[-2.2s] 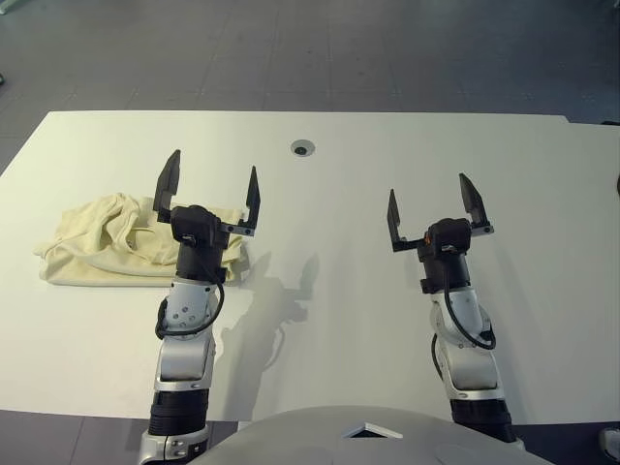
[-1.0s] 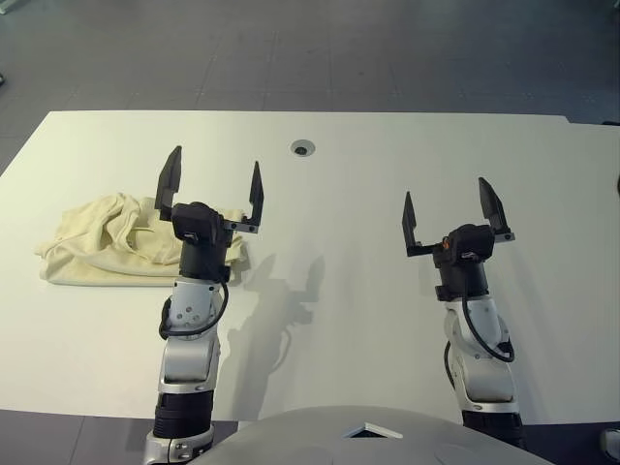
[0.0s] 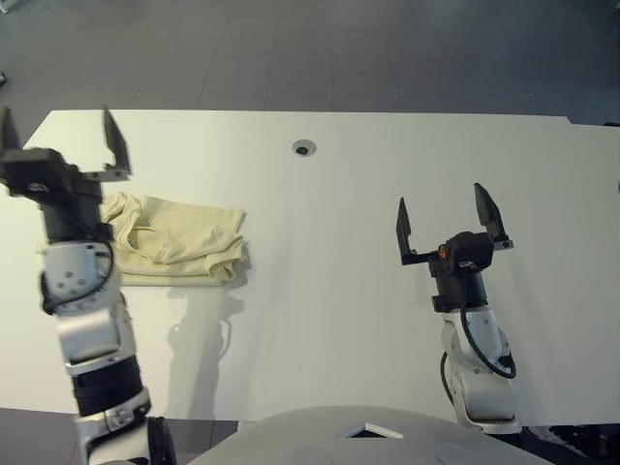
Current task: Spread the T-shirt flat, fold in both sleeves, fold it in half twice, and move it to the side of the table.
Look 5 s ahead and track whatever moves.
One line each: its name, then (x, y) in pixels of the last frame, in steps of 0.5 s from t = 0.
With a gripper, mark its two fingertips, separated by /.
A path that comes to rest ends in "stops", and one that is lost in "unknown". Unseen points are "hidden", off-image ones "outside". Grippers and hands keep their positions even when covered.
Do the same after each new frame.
pale yellow T-shirt: (143, 243) (143, 243) (167, 245) (203, 251) (242, 259) (243, 259) (256, 261) (295, 273) (345, 294) (313, 300) (313, 300)
left gripper: (7, 107)/(105, 105) (9, 161)/(81, 182) (71, 201)/(124, 234) (147, 219)/(192, 252) (223, 233)/(264, 265) (156, 199)/(205, 233) (161, 215)/(197, 256) (211, 227)/(237, 271) (267, 244)/(289, 291) (210, 246)/(244, 290) (247, 223)/(274, 274)
right gripper: (402, 197)/(475, 182) (394, 210)/(465, 193) (386, 216)/(455, 196) (383, 216)/(440, 188) (382, 214)/(424, 176) (325, 227)/(356, 189) (324, 226)/(349, 187) (360, 233)/(384, 193) (399, 252)/(428, 211) (413, 232)/(458, 186) (359, 309)/(379, 261)

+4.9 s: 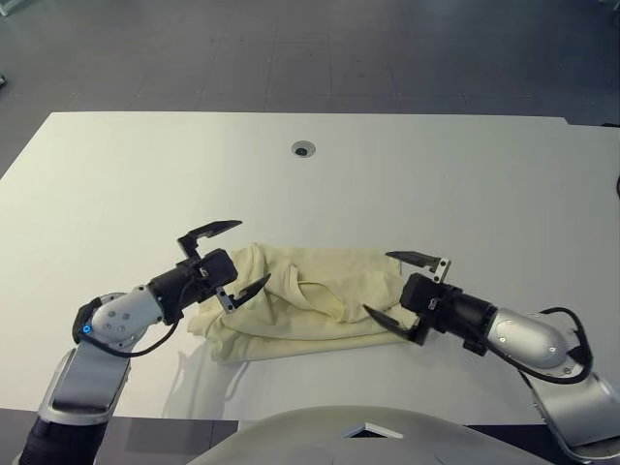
left gripper: (242, 222)/(271, 273) (267, 228)/(286, 279) (272, 233)/(290, 285) (270, 234)/(290, 286) (274, 238)/(292, 289) (274, 240)/(293, 290) (273, 239)/(292, 289) (269, 227)/(286, 281) (265, 215)/(279, 273) (273, 224)/(279, 285) (299, 251)/(290, 311)
right gripper: (362, 304)/(385, 254) (348, 329)/(358, 288) (355, 316)/(363, 286) (347, 331)/(357, 283) (349, 312)/(357, 277) (350, 311)/(356, 278) (352, 313)/(355, 283) (356, 328)/(357, 306) (361, 343)/(359, 328) (366, 357)/(362, 346) (371, 372)/(365, 362)

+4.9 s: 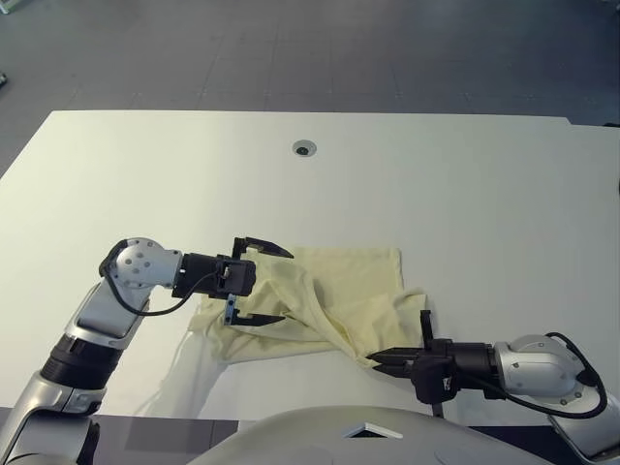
pale yellow T-shirt: (314, 303) (315, 306) (315, 306) (313, 305) (309, 301) (312, 290) (336, 240) (342, 148) (344, 120) (344, 95) (344, 168)
left gripper: (294, 257)/(286, 318) (307, 247)/(297, 298) (304, 266)/(295, 299) (299, 270)/(294, 288) (291, 250)/(290, 261) (279, 224)/(282, 230) (260, 165)/(262, 171) (252, 72)/(252, 79) (247, 41)/(249, 48) (241, 2)/(243, 11) (249, 137)/(248, 145)
right gripper: (372, 367)/(365, 357) (368, 383)/(362, 373) (367, 383)/(360, 373) (369, 369)/(362, 360) (377, 341)/(373, 332) (389, 294)/(388, 284) (416, 172)/(418, 163) (435, 64)/(438, 51) (436, 25)/(439, 12) (449, 0)/(452, 0) (444, 146)/(445, 142)

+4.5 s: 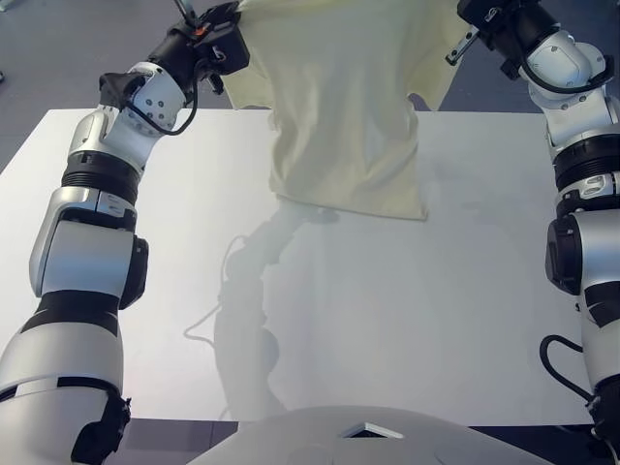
pale yellow T-shirt: (344, 95) (344, 168) (344, 242) (345, 285) (347, 307) (347, 312) (349, 313) (350, 313) (351, 315) (352, 315) (355, 311)
left gripper: (241, 2)/(243, 11) (249, 137)/(248, 145) (256, 272)/(253, 279) (251, 341)/(246, 355) (239, 366)/(231, 390) (265, 300)/(258, 345) (278, 300)/(267, 356) (273, 284)/(262, 338) (267, 274)/(258, 328) (263, 270)/(255, 324) (264, 270)/(256, 324)
right gripper: (449, 0)/(452, 0) (444, 146)/(445, 142) (440, 291)/(438, 284) (437, 358)/(432, 344) (435, 373)/(428, 350) (449, 394)/(432, 341) (436, 267)/(451, 217) (428, 238)/(447, 192) (423, 241)/(441, 195) (415, 238)/(430, 191) (399, 211)/(412, 165)

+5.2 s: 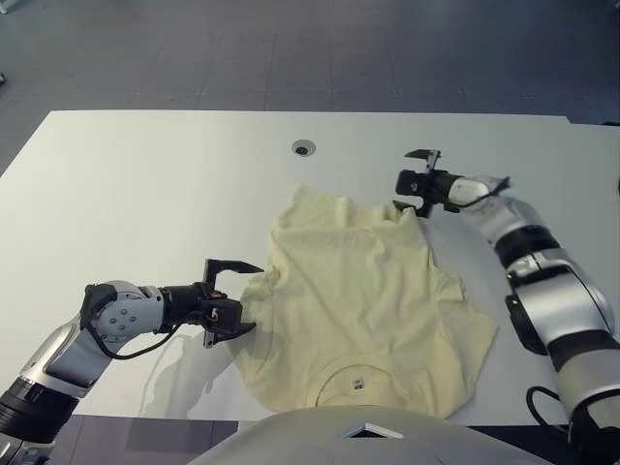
pale yellow T-shirt: (356, 309) (356, 308) (355, 307) (355, 306) (355, 305) (356, 303) (357, 301) (359, 298) (356, 294) stops
left gripper: (264, 270)/(257, 325) (264, 264)/(258, 318) (264, 258)/(259, 312) (264, 256)/(260, 309) (264, 257)/(260, 310) (264, 259)/(259, 312) (263, 261)/(259, 314) (263, 262)/(259, 315) (254, 246)/(255, 300) (230, 244)/(245, 291) (185, 271)/(229, 299)
right gripper: (392, 201)/(404, 155) (400, 205)/(415, 161) (409, 210)/(426, 166) (412, 209)/(431, 165) (413, 204)/(432, 160) (413, 200)/(434, 156) (414, 195)/(437, 152) (414, 190)/(440, 149) (416, 161)/(451, 118) (416, 166)/(460, 124) (414, 231)/(465, 193)

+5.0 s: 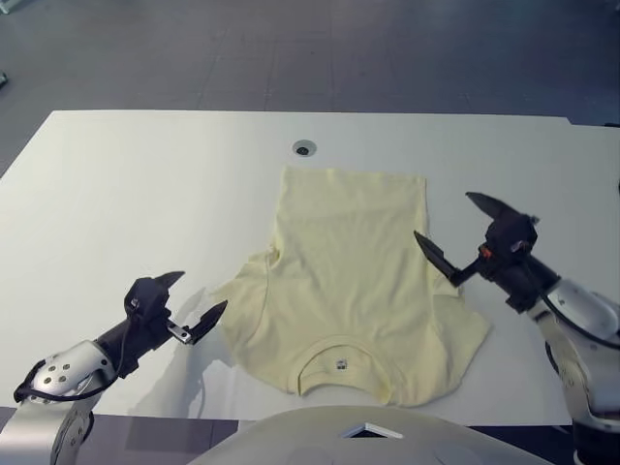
left gripper: (185, 271)/(229, 299) (195, 279)/(226, 298) (205, 286)/(223, 296) (215, 294)/(221, 294) (228, 288)/(234, 289) (262, 291)/(268, 292) (283, 293)/(289, 295) (301, 294)/(307, 298) (319, 295)/(325, 300) (284, 260)/(310, 280) (250, 252)/(282, 293)
right gripper: (414, 231)/(465, 193) (427, 260)/(463, 234) (441, 289)/(460, 275) (454, 318)/(458, 317) (466, 318)/(484, 317) (473, 320)/(481, 319) (449, 315)/(454, 313) (417, 308)/(422, 306) (385, 301)/(389, 298) (370, 302)/(381, 294) (390, 312)/(412, 282)

